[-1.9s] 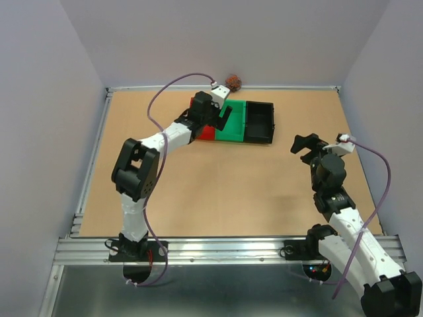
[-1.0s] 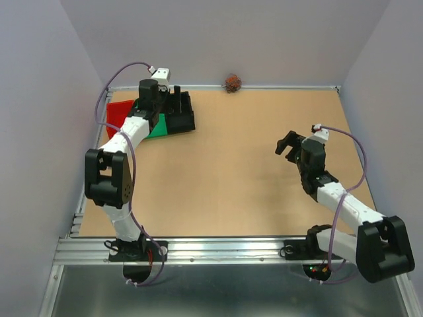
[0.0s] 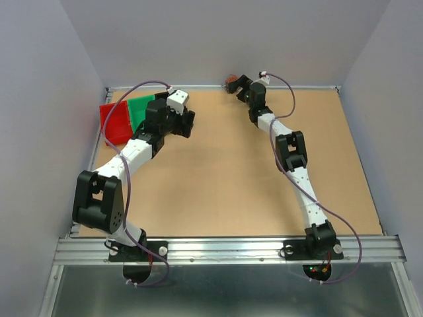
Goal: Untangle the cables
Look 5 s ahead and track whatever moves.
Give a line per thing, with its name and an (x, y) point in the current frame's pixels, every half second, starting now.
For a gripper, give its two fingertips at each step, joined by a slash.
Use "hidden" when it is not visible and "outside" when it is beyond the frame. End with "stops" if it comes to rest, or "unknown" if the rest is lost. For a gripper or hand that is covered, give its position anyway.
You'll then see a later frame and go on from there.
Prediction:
robot's left gripper: (174, 116)/(193, 125) (177, 119)/(195, 127) (205, 107)/(222, 115) (223, 107)/(239, 117) (215, 107)/(229, 118) (206, 99)/(224, 107) (185, 89)/(204, 92) (191, 89)/(209, 93) (188, 89)/(206, 93) stops
robot's right gripper: (229, 84)/(242, 91) (232, 82)/(232, 82) (241, 80)/(241, 80) (244, 68)/(256, 71) (235, 74)/(248, 81) (231, 79)/(242, 87) (234, 77)/(242, 86) (233, 78)/(239, 87) (227, 78)/(234, 90) (229, 87)/(229, 87) (239, 90)/(239, 90)

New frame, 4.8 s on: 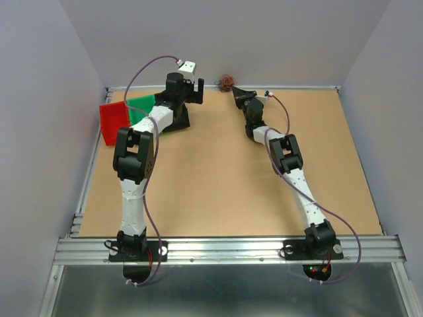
robot's left gripper: (185, 89)/(203, 93) (197, 75)/(214, 82) (215, 97)/(230, 103) (215, 77)/(231, 85) (224, 85)/(230, 98) (222, 90)/(222, 90) (212, 86)/(212, 86) (209, 64)/(220, 73) (202, 76)/(214, 77) (205, 81)/(212, 79) (210, 83)/(215, 81)
robot's right gripper: (233, 87)/(233, 87) (246, 84)/(249, 93) (256, 88)/(262, 97) (261, 86)/(268, 94) (263, 87)/(270, 95) (262, 89)/(269, 97) (255, 83)/(263, 91) (241, 74)/(247, 83) (243, 73)/(246, 85) (233, 77)/(236, 88) (233, 78)/(235, 88)

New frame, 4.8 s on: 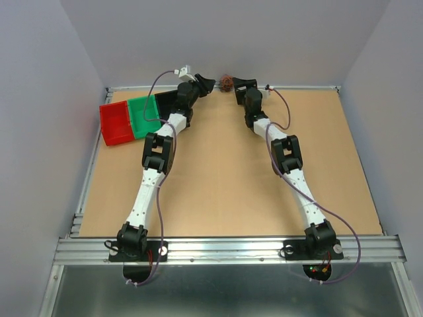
red, green and black bin tray: (144, 118) (144, 118) (144, 118) (144, 118) (144, 118) (141, 118) (135, 119) (135, 119) (135, 119) (139, 120) (155, 124)
tangled cable bundle: (226, 83) (226, 82) (225, 82) (225, 82) (220, 87) (216, 107) (217, 130) (216, 147) (216, 164) stops
thin dark cable: (226, 83) (226, 82) (225, 82) (225, 82) (220, 87) (216, 101) (219, 115) (219, 140) (219, 171) stops
thin dark cable: (226, 83) (226, 82) (225, 82) (225, 82) (220, 87) (216, 107) (217, 130) (216, 147) (216, 164) stops
thin brown cable: (226, 83) (226, 82) (225, 82) (225, 82) (220, 87) (216, 107) (217, 130) (216, 147) (216, 164) stops
robot's left gripper: (209, 83)/(214, 81) (210, 82)/(215, 81) (209, 82)/(214, 80) (208, 81)/(213, 79) (207, 81)/(211, 80) (194, 83)/(199, 82) (189, 52)/(194, 54) (143, 62)/(155, 65) (92, 115)/(112, 115) (112, 119)/(129, 118) (123, 120)/(125, 119)
robot's right gripper: (234, 79)/(236, 88) (233, 78)/(234, 88) (230, 84)/(231, 89) (230, 86)/(230, 86) (223, 91)/(223, 91) (217, 91)/(217, 91) (219, 78)/(219, 78) (222, 117)/(234, 113) (220, 149)/(238, 145) (218, 148)/(236, 144) (222, 151)/(240, 147)

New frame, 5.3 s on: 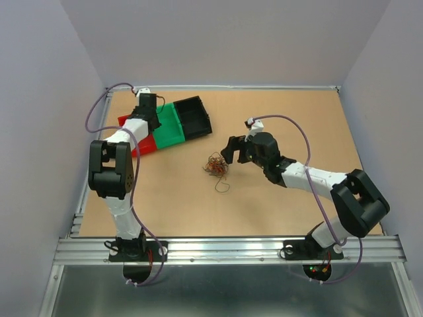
red, green and black bin tray: (165, 126) (177, 132) stops
tangled cable bundle: (216, 165) (216, 165) (218, 169) (222, 173) (224, 174) (221, 172) (223, 170) (243, 157) (255, 153) stops
thin dark cable: (219, 174) (218, 174) (219, 177) (224, 181) (226, 181) (220, 174) (207, 152) (157, 43) (146, 81) (147, 125) (146, 129)
thin dark cable: (216, 165) (216, 165) (218, 169) (222, 173) (224, 174) (221, 172) (223, 170) (241, 157) (253, 153) stops
thin brown cable: (216, 165) (216, 165) (218, 169) (222, 173) (224, 174) (221, 172) (223, 170) (243, 157) (255, 153) stops
robot's left gripper: (147, 125)/(151, 124) (145, 115)/(167, 116) (193, 137)/(206, 154) (211, 153)/(218, 173) (220, 169)/(220, 169) (223, 166)/(223, 166) (226, 154)/(226, 154) (153, 29)/(153, 29) (149, 77)/(149, 77) (142, 122)/(142, 122) (124, 120)/(124, 120)
robot's right gripper: (221, 151)/(239, 147) (220, 173)/(229, 170) (221, 178)/(221, 178) (222, 180)/(222, 180) (223, 180)/(223, 180) (220, 181)/(229, 173) (217, 178)/(223, 174) (233, 165)/(233, 165) (251, 160)/(251, 160) stops

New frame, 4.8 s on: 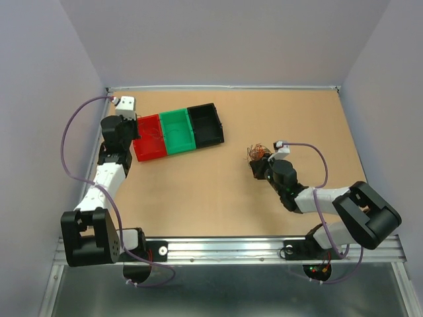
tangled cable bundle: (258, 153) (258, 154) (257, 155) (256, 156) (255, 157) (255, 157) (252, 158) (234, 166) (229, 169) stops
thin dark cable: (148, 129) (143, 128) (117, 126) (127, 119) (137, 112) (151, 141) stops
thin dark cable: (256, 153) (256, 154) (255, 155) (254, 156) (253, 157) (253, 157) (250, 159) (232, 167) (226, 170) stops
thin brown cable: (258, 153) (258, 154) (257, 155) (256, 156) (255, 157) (255, 157) (252, 158) (234, 166) (229, 169) stops
robot's left gripper: (134, 121)/(134, 121) (126, 122)/(126, 122) (103, 117)/(103, 117) (117, 113)/(117, 113) (118, 101)/(118, 101) (150, 129)/(150, 129) (131, 123)/(148, 126) (193, 122)/(208, 138) (215, 151)/(223, 169) (212, 148)/(220, 167) (218, 159)/(221, 176)
robot's right gripper: (250, 161)/(250, 161) (250, 161)/(250, 161) (250, 163)/(250, 163) (249, 164)/(249, 164) (248, 165)/(248, 165) (248, 165)/(248, 165) (245, 166)/(245, 166) (229, 177)/(229, 177) (225, 181)/(225, 181) stops

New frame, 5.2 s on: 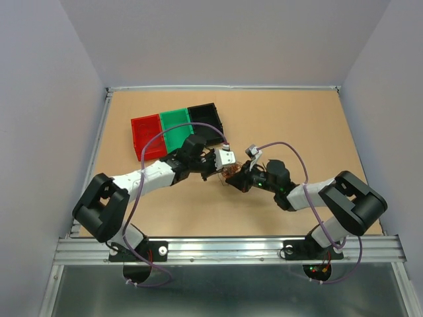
tangled cable bundle: (231, 171) (254, 145) (313, 158) (294, 164) (293, 162) (261, 164) (227, 178) (228, 178) (231, 173) (258, 156) (332, 162)
thin dark cable: (227, 172) (177, 126) (122, 108) (138, 111) (149, 127) (151, 142) (151, 142) (151, 142) (151, 142) hidden (151, 142)
thin brown cable: (231, 171) (253, 146) (313, 158) (293, 164) (291, 162) (260, 164) (225, 178) (226, 178) (225, 173) (204, 143) (143, 108)
robot's left gripper: (222, 170)/(222, 170) (124, 110)/(124, 110) (120, 111)/(120, 111) (138, 116)/(138, 116) (151, 145)/(152, 145) (140, 108)/(162, 117) (209, 150)/(219, 169) (214, 161)/(219, 180) (219, 173)/(219, 175) (153, 118)/(153, 118) (123, 114)/(123, 114)
robot's right gripper: (224, 181)/(224, 181) (272, 156)/(272, 156) (300, 155)/(300, 155) (285, 162)/(285, 162) (283, 160)/(283, 160) (250, 173)/(250, 173) (222, 187)/(222, 187) (222, 187)/(222, 187) (222, 184)/(222, 184) (272, 159)/(272, 159) (315, 160)/(315, 160)

